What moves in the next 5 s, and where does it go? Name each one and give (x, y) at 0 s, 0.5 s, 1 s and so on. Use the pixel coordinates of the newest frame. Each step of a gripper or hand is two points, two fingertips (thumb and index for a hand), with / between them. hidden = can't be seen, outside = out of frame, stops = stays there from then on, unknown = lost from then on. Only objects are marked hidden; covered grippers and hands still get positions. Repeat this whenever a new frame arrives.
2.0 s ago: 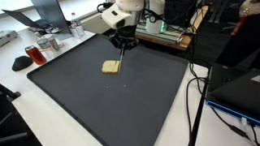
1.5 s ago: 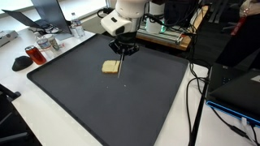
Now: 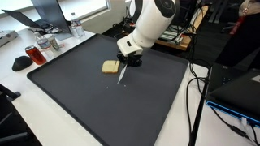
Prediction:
white flat cutting blade: (122, 73) (116, 68) (107, 62) (99, 55) (93, 50) (90, 45) (91, 44) (95, 43) (98, 42) (101, 41) (107, 41)
gripper: (124, 67)/(125, 67) (120, 64)/(121, 64) (110, 56)/(111, 57) (103, 51)/(103, 51) (99, 46)/(99, 46) (96, 42)/(96, 42) (97, 43)/(97, 42) (101, 42)/(102, 42) (105, 42)/(105, 42) (107, 41)/(107, 41) (112, 41)/(112, 41)

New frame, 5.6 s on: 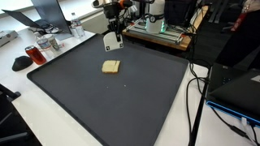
white flat cutting blade: (113, 41) (111, 38) (110, 43) (108, 52) (109, 60) (109, 63) stops
human hand: outside outside outside outside outside outside outside (243, 10)/(247, 16) (240, 14)/(242, 20) (243, 15)/(246, 23) (248, 14)/(252, 22)
gripper: (119, 41)/(119, 41) (116, 37)/(117, 37) (114, 38)/(114, 39) (110, 50)/(111, 50) (110, 57)/(111, 57) (109, 59)/(110, 59) stops

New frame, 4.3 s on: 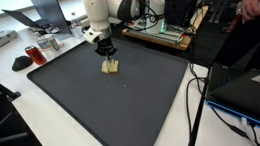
white flat cutting blade: (108, 64) (108, 64) (108, 64) (107, 63) (106, 62) (106, 60) (106, 58) (107, 55) (109, 52) stops
human hand: (241, 15)/(244, 23) (246, 14)/(250, 22) (244, 13)/(247, 21) (238, 9)/(238, 15) (232, 5)/(229, 9) outside outside outside outside outside outside
gripper: (108, 60)/(109, 60) (108, 60)/(109, 60) (108, 60)/(109, 60) (107, 60)/(108, 60) (106, 58)/(107, 58) (106, 56)/(107, 56) (107, 54)/(107, 54) (107, 51)/(108, 51) (109, 48)/(110, 48) (110, 48)/(111, 48) (113, 48)/(113, 48)

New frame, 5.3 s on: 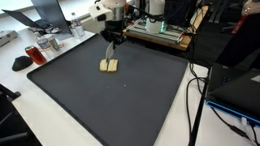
white flat cutting blade: (110, 52) (113, 57) (115, 62) (114, 64) (106, 60) (98, 57) (92, 51) (87, 45) (86, 39) (88, 37) (91, 36)
gripper: (113, 48)/(114, 48) (118, 52)/(118, 53) (121, 60)/(121, 60) (123, 63)/(124, 64) (121, 63)/(121, 63) (107, 55)/(108, 55) (94, 47)/(94, 48) (89, 42)/(90, 42) (93, 40)/(93, 40) (95, 38)/(95, 38) (98, 38)/(98, 38)

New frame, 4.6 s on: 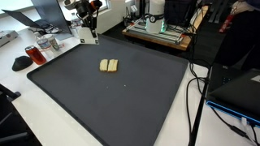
white flat cutting blade: (89, 36) (92, 36) (97, 38) (102, 41) (104, 39) (105, 37) (100, 41) (98, 44) (104, 52) (107, 58) (108, 60)
gripper: (95, 38)/(95, 38) (98, 38)/(99, 38) (104, 40)/(104, 40) (108, 42)/(108, 42) (110, 38)/(110, 38) (111, 35)/(111, 35) (105, 39)/(105, 39) (105, 42)/(105, 42) (110, 50)/(110, 50) (112, 55)/(113, 55) (113, 57)/(113, 58)

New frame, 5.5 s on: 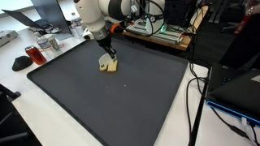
white flat cutting blade: (107, 60) (107, 61) (105, 62) (104, 62) (104, 62) (104, 61) (105, 61) (106, 60) (107, 59) (110, 56) (112, 53)
human hand: outside (247, 6)/(244, 10) (242, 6)/(239, 11) (240, 6)/(238, 11) (239, 6)/(237, 10) outside outside outside outside outside outside
gripper: (113, 58)/(113, 58) (112, 58)/(113, 58) (111, 59)/(111, 59) (109, 58)/(110, 59) (109, 57)/(110, 57) (109, 57)/(110, 57) (109, 57)/(110, 57) (110, 56)/(110, 57) (111, 55)/(111, 55) (114, 52)/(114, 52) (116, 48)/(116, 49)

